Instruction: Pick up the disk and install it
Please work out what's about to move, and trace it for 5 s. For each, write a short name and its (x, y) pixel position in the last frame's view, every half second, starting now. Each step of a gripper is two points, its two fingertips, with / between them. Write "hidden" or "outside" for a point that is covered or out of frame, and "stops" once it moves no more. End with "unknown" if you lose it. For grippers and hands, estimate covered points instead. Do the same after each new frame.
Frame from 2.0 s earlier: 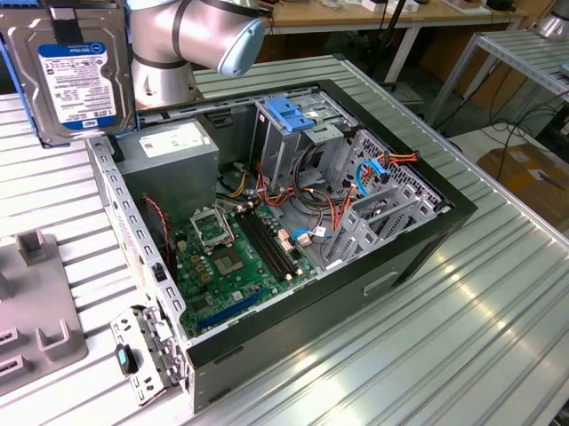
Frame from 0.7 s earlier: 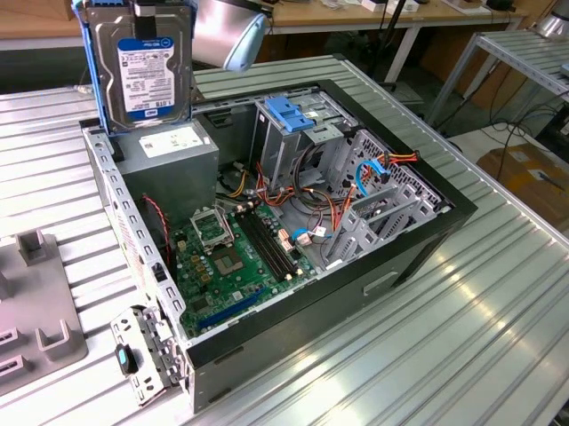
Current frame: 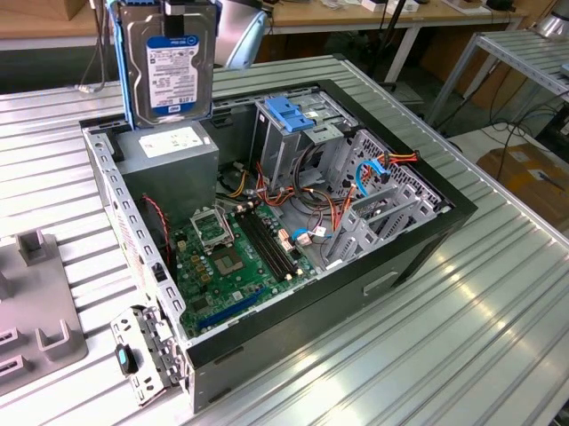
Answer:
hard disk in blue caddy: (165, 63) (181, 62) (195, 61) (211, 59) (234, 57) (254, 55) (271, 54) (285, 52) (297, 51) (303, 50) (303, 49)
gripper: (169, 27)/(178, 38) (183, 26)/(192, 36) (197, 25)/(206, 35) (213, 24)/(223, 34) (231, 22)/(241, 32) (258, 20)/(268, 30) (274, 19)/(285, 28) (288, 18)/(298, 27) (301, 17)/(312, 26) stops

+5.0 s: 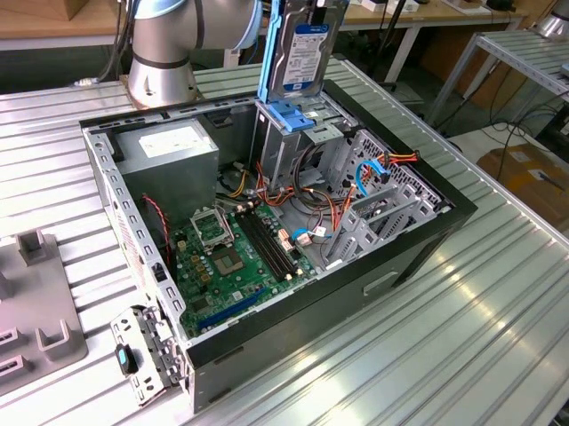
hard disk in blue caddy: (303, 49) (307, 48) (310, 47) (312, 48) (313, 50) (316, 52) (319, 55) (322, 57) (325, 59) (328, 61) (329, 62)
gripper: (305, 15)/(315, 23) (309, 14)/(320, 23) (312, 14)/(322, 23) (314, 16)/(324, 24) (316, 17)/(327, 26) (319, 19)/(329, 28) (321, 21)/(332, 30) (324, 23)/(335, 32) (328, 25)/(339, 34) (332, 27)/(343, 36) (334, 29)/(346, 38)

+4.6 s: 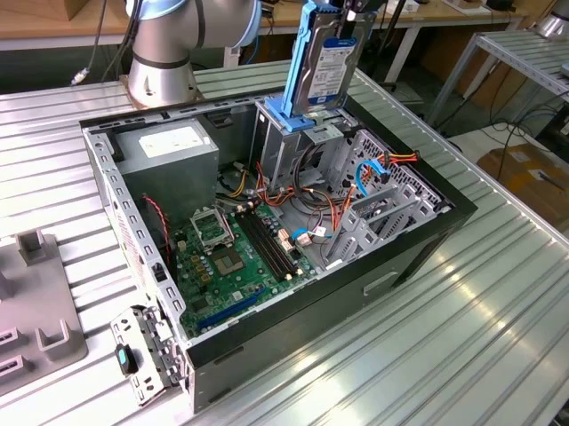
hard disk in blue caddy: (328, 61) (329, 62) (330, 62) (332, 63) (333, 65) (335, 67) (338, 70) (341, 73) (344, 75) (347, 78) (349, 81)
gripper: (332, 28)/(344, 37) (334, 29)/(346, 38) (335, 30)/(347, 39) (336, 30)/(347, 39) (338, 31)/(349, 41) (341, 34)/(352, 43) (344, 36)/(356, 46) (347, 39)/(359, 48) (351, 42)/(363, 51) (352, 43)/(365, 53) (358, 48)/(371, 58)

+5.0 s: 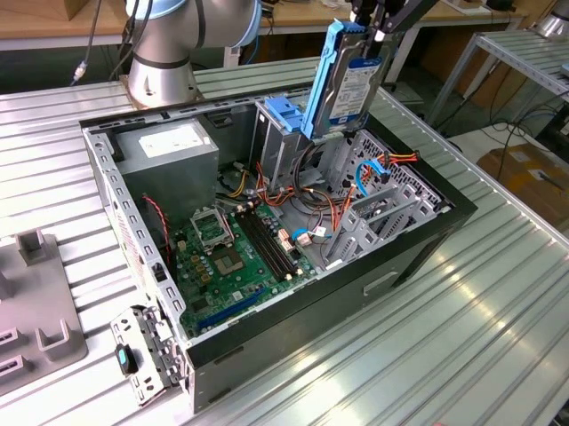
hard disk in blue caddy: (349, 81) (356, 87) (362, 93) (368, 99) (375, 105) (378, 107) (380, 109) (381, 107) (381, 105) (382, 102) (383, 100)
gripper: (358, 48)/(371, 58) (364, 53)/(378, 63) (373, 59)/(387, 70) (381, 65)/(394, 76) (387, 70)/(401, 81) (391, 73)/(405, 84) (391, 73)/(405, 84) (391, 73)/(405, 84) (391, 73)/(406, 84) (393, 68)/(408, 80) (395, 63)/(410, 74)

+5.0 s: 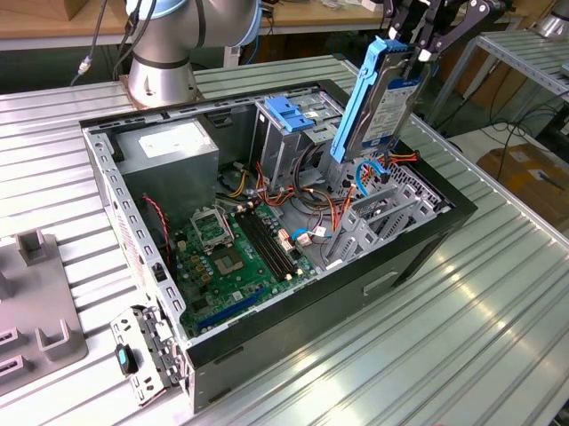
hard disk in blue caddy: (383, 100) (384, 99) (385, 97) (386, 95) (391, 100) (395, 105) (396, 109) (396, 110) (395, 111) (395, 112) (399, 117)
gripper: (395, 63)/(410, 74) (397, 59)/(412, 70) (397, 59)/(413, 70) (398, 59)/(413, 70) (405, 64)/(421, 76) (407, 70)/(423, 82) (407, 74)/(423, 86) (407, 74)/(423, 86) (407, 74)/(422, 86) (406, 76)/(422, 88) (410, 81)/(425, 93)

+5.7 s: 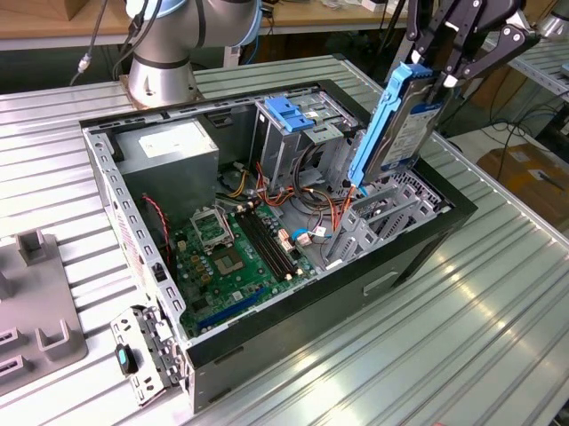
hard disk in blue caddy: (405, 124) (406, 126) (405, 131) (404, 138) (405, 143) (410, 144) (414, 140) (417, 137) (415, 144) (412, 151) (410, 154)
gripper: (418, 88)/(434, 100) (418, 88)/(434, 101) (420, 91)/(436, 104) (415, 104)/(431, 116) (417, 108)/(433, 120) (421, 110)/(437, 122) (427, 99)/(443, 112) (431, 98)/(447, 111) (427, 107)/(444, 120) (424, 116)/(439, 128) (421, 120)/(437, 133)

